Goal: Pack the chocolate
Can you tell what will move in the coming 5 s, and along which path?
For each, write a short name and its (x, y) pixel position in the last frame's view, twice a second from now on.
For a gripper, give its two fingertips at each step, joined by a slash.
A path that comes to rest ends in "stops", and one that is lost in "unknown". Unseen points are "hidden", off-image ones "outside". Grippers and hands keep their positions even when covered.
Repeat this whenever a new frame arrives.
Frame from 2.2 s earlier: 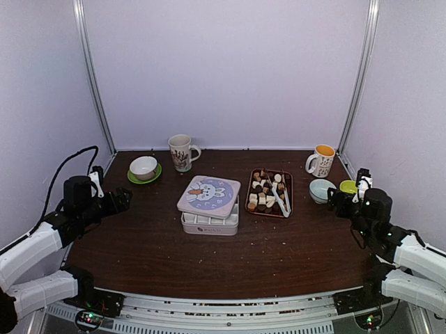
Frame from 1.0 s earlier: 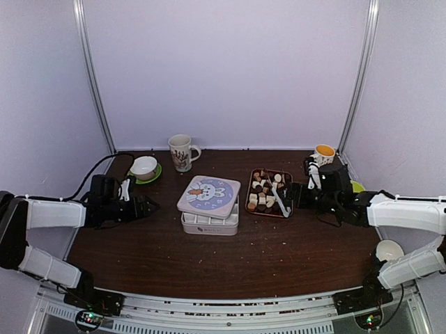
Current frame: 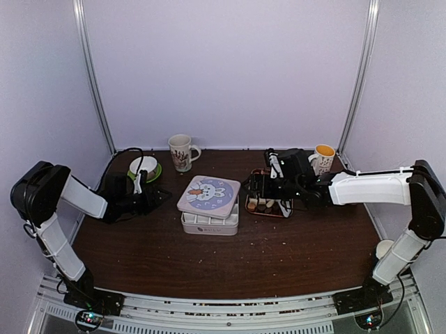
robot's left gripper: (162, 202)/(172, 195) (163, 200)/(173, 193) (169, 198)/(178, 191) (175, 199)/(182, 191) (183, 201)/(189, 194) (186, 199)/(189, 195) (185, 196)/(187, 192) (186, 196)/(188, 193) (181, 200)/(187, 194) (181, 191)/(190, 185) (185, 194)/(193, 188)
robot's right gripper: (242, 186)/(263, 187) (240, 188)/(262, 189) (240, 187)/(262, 189) (237, 187)/(258, 189) (231, 190)/(251, 192) (230, 190)/(249, 192) (230, 191)/(249, 192) (226, 194)/(245, 196) (229, 185)/(248, 190) (223, 188)/(239, 195) (222, 189)/(236, 196)

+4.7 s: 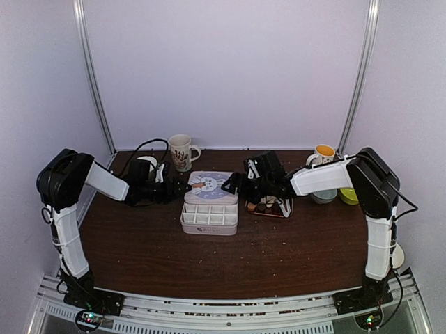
pink bunny tin lid: (211, 187) (210, 187) (211, 189) (213, 192) (213, 197) (212, 201) (212, 202) (212, 202) (211, 203) stops
robot's left gripper: (183, 194)/(192, 188) (187, 192)/(194, 186) (189, 192)/(195, 187) (190, 197)/(197, 193) (187, 205)/(196, 201) (186, 196)/(196, 190) (189, 200)/(199, 196) (189, 198)/(200, 196) (189, 200)/(200, 198) stops
robot's right gripper: (222, 187)/(237, 195) (221, 191)/(235, 197) (224, 201)/(235, 204) (228, 206)/(238, 208) (229, 218)/(239, 219) (230, 219)/(240, 220) (228, 221)/(240, 221) (230, 206)/(248, 205) (228, 199)/(248, 201) (222, 201)/(238, 204) (222, 202)/(237, 205)

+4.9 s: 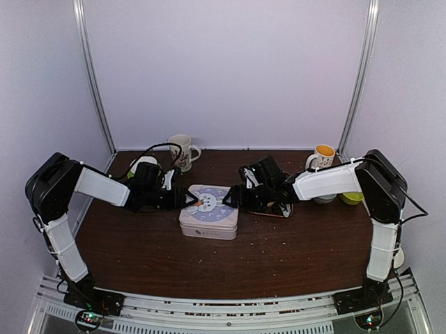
pink bunny tin lid: (210, 205) (208, 205) (208, 206) (208, 206) (207, 204) (205, 205) (205, 205) (205, 201) (200, 194) (186, 179) (160, 181)
robot's left gripper: (188, 202)/(198, 200) (187, 201)/(197, 199) (186, 204)/(196, 201) (187, 204)/(196, 201) (185, 201)/(195, 198) (182, 201)/(191, 198) (184, 198)/(189, 195) (191, 196)/(193, 194) (187, 191)/(188, 191) (177, 185)/(178, 185) (138, 165)/(139, 166)
robot's right gripper: (222, 202)/(237, 205) (223, 201)/(236, 203) (224, 203)/(236, 205) (221, 205)/(237, 206) (219, 200)/(234, 202) (218, 203)/(232, 204) (218, 208)/(230, 209) (216, 204)/(227, 205) (220, 193)/(233, 193) (231, 184)/(244, 182) (242, 187)/(256, 185)

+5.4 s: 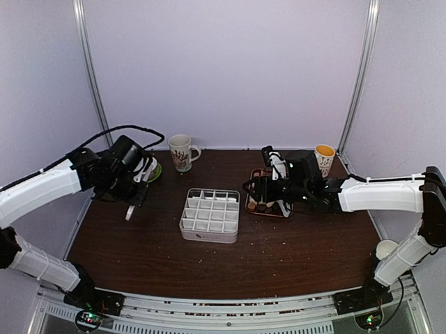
pink bunny tin lid: (137, 193) (140, 208) (147, 213) (152, 217) stops
robot's left gripper: (141, 194)/(143, 195) (152, 207)/(153, 208) (162, 213)/(167, 216) (175, 220)/(182, 222) (167, 207)/(174, 208) (166, 203)/(174, 205) (159, 204)/(182, 205) (178, 208)/(194, 209) (183, 210)/(193, 210) (179, 216)/(187, 216) (179, 218)/(183, 218)
robot's right gripper: (244, 186)/(258, 184) (250, 192)/(264, 191) (250, 194)/(264, 192) (250, 199)/(265, 197) stops

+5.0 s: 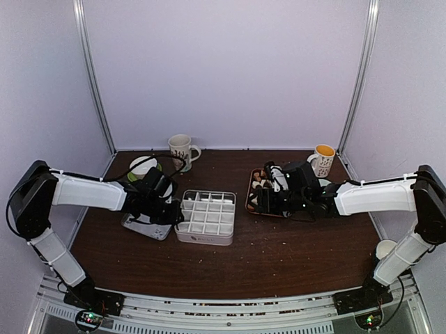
robot's left gripper: (180, 219)/(184, 219) (177, 222)/(185, 221) (175, 211)/(183, 210) (175, 212)/(183, 211) (173, 212)/(181, 211) (171, 211)/(179, 210) (163, 202)/(174, 201) (157, 203)/(171, 202) stops
robot's right gripper: (248, 201)/(263, 200) (252, 203)/(268, 201) (268, 208)/(273, 207) (271, 210)/(271, 210) (273, 213)/(273, 213) (284, 219)/(284, 219) (286, 207)/(292, 205) (281, 205)/(297, 202) (277, 205)/(292, 203) (278, 205)/(290, 204) (278, 205)/(288, 204)

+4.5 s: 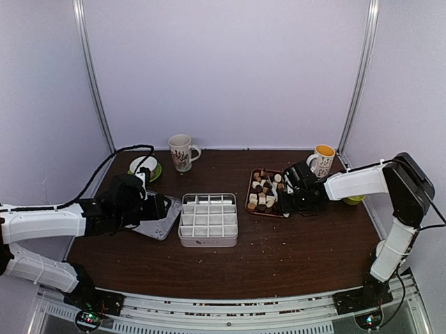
white-handled metal tongs: (281, 196) (280, 195) (279, 191) (281, 188) (290, 193) (298, 205) (302, 212) (305, 212) (301, 205) (288, 202) (281, 203)
robot's right gripper: (278, 205)/(290, 204) (278, 205)/(288, 204) (279, 205)/(287, 204) (282, 197)/(288, 197) (293, 202)/(300, 201) (303, 221)/(309, 219) (310, 224)/(317, 222) (313, 226)/(320, 224) (308, 214)/(315, 212) (293, 215)/(299, 214) (279, 219)/(292, 217)

